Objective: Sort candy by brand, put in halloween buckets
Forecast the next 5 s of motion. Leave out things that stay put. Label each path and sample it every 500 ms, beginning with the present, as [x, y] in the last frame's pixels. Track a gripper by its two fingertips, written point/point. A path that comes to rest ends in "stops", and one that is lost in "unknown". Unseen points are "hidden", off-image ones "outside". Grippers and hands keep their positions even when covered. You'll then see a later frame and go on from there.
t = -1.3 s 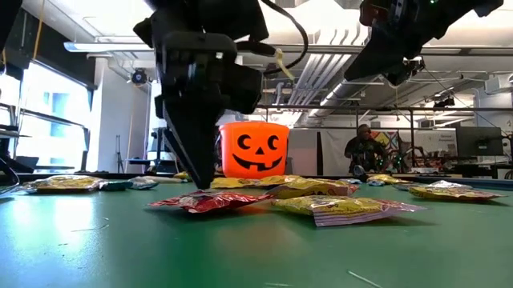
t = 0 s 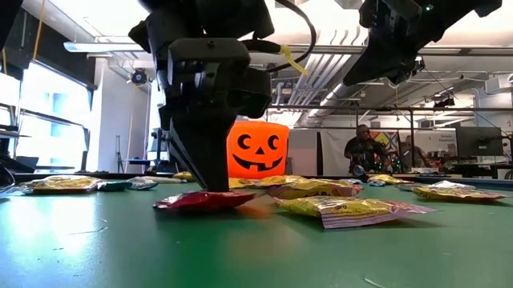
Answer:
robot's left gripper: [214, 209]/[214, 209] [175, 89]/[175, 89] outside outside outside outside outside outside outside [212, 13]/[212, 13] [211, 18]/[211, 18]
robot's right gripper: [345, 84]/[345, 84] [345, 84]/[345, 84] [340, 77]/[340, 77] [336, 65]/[336, 65] [336, 66]/[336, 66] [337, 63]/[337, 69] [331, 72]/[337, 85] [373, 129]/[389, 134] [364, 163]/[384, 165] [365, 184]/[386, 185] [385, 192]/[393, 193]

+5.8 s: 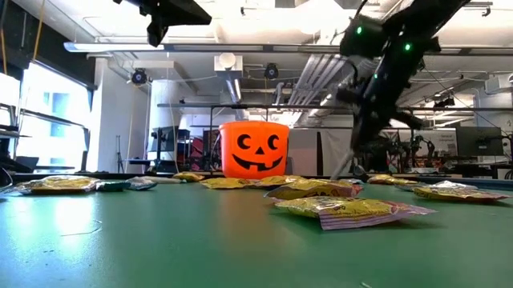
blue and white candy bar: [341, 166] [346, 182] [346, 182] [346, 182] [341, 180] [314, 163] [287, 122] hidden hidden hidden hidden
robot's left gripper: [211, 22]/[211, 22] [211, 22]/[211, 22] [209, 24]/[209, 24] [208, 26]/[208, 26] [208, 27]/[208, 27] [208, 28]/[208, 28] [200, 15]/[200, 15] [198, 16]/[198, 16] stops
robot's right gripper: [351, 147]/[351, 147] [340, 133]/[342, 134] [353, 171]/[355, 169] [349, 191]/[350, 190] [350, 190]/[351, 190] [332, 169]/[332, 169] [287, 105]/[287, 105] [267, 112]/[267, 112] [265, 141]/[265, 141] [262, 145]/[265, 146] [265, 104]/[269, 105]

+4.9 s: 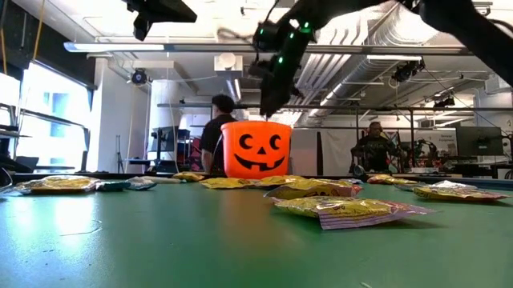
robot's left gripper: [197, 20]/[197, 20] [197, 20]/[197, 20] [197, 20]/[197, 20] [200, 11]/[200, 11] [202, 4]/[202, 4] [202, 16]/[202, 15] [201, 19]/[201, 19] stops
robot's right gripper: [262, 114]/[267, 116] [275, 96]/[275, 96] [296, 101]/[296, 101] [352, 123]/[352, 123] [357, 148]/[374, 151] [346, 173]/[364, 174] [347, 186]/[357, 187] [351, 181]/[351, 181] [344, 151]/[344, 151] [342, 135]/[343, 136] [340, 137]/[353, 143]

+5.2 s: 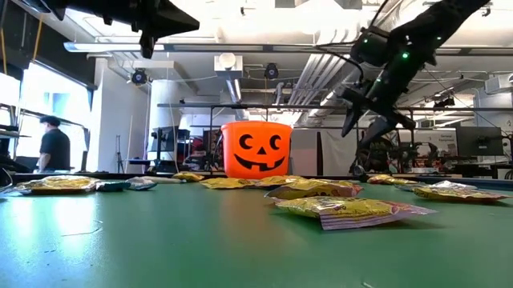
blue and white candy bar: [350, 182] [350, 182] [350, 182] [350, 182] [350, 182] [350, 182] [350, 182] [350, 182] [350, 182] [350, 182] [340, 172]
robot's left gripper: [200, 26]/[200, 26] [199, 26]/[199, 26] [199, 25]/[199, 25] [199, 26]/[199, 26] [198, 29]/[198, 29] [198, 29]/[198, 29] [198, 29]/[198, 29] [198, 30]/[198, 30] [197, 37]/[197, 37] stops
robot's right gripper: [341, 136]/[359, 145] [340, 166]/[359, 175] [337, 176]/[353, 186] [347, 181]/[355, 186] [354, 182]/[354, 182] [359, 176]/[359, 176] [337, 165]/[349, 171] [335, 173]/[353, 184] [348, 180]/[359, 186] [352, 185]/[352, 185] [346, 171]/[346, 171]

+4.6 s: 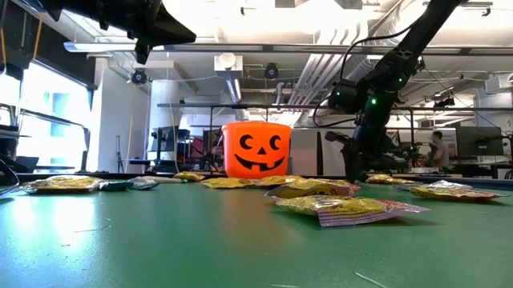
blue and white candy bar: [350, 182] [338, 170] [314, 124] [298, 91] hidden hidden hidden hidden hidden hidden hidden
robot's right gripper: [350, 184]/[350, 184] [343, 166]/[343, 166] [324, 124]/[324, 124] [287, 79]/[287, 79] [252, 96]/[252, 96] [271, 92]/[271, 92] [338, 82]/[338, 82] [394, 139]/[408, 142] [388, 166]/[413, 169] [392, 195]/[411, 193] [395, 196]/[403, 195]

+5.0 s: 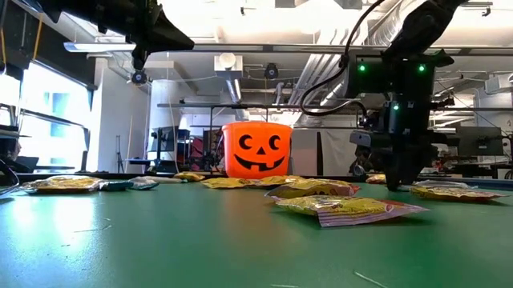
silvery candy bar: [409, 187] [377, 163] [345, 138] [308, 103] [286, 79] [276, 81] [265, 98] [255, 114] hidden hidden hidden
robot's right gripper: [395, 196]/[403, 195] [371, 182]/[379, 182] [332, 151]/[339, 152] [292, 99]/[298, 103] [270, 69]/[275, 74] [266, 63]/[271, 68] [259, 55]/[264, 60] [246, 101]/[251, 103] [245, 138]/[251, 139] [248, 146]/[255, 148] [243, 117]/[255, 121]

